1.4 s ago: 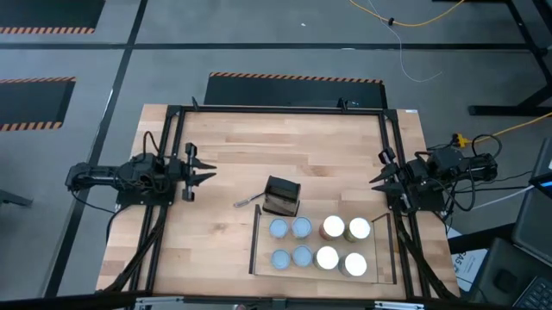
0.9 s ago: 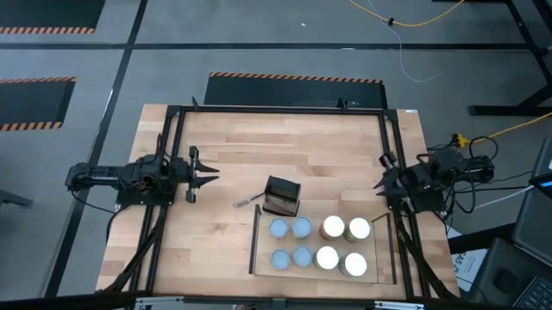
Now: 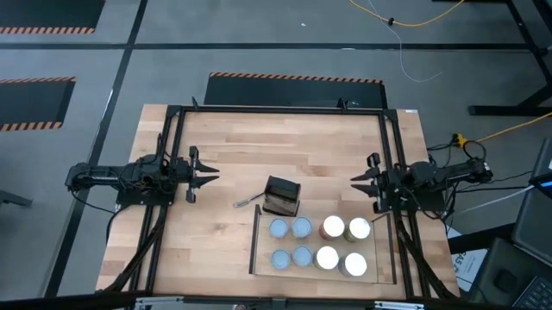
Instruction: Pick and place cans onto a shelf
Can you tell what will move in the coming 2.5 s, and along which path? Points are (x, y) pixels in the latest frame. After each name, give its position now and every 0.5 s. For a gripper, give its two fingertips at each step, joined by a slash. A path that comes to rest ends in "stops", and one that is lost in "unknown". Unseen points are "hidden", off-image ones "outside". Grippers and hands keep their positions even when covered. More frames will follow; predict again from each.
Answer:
robot's right gripper: (351, 185)/(350, 180) (347, 171)/(347, 166) stops

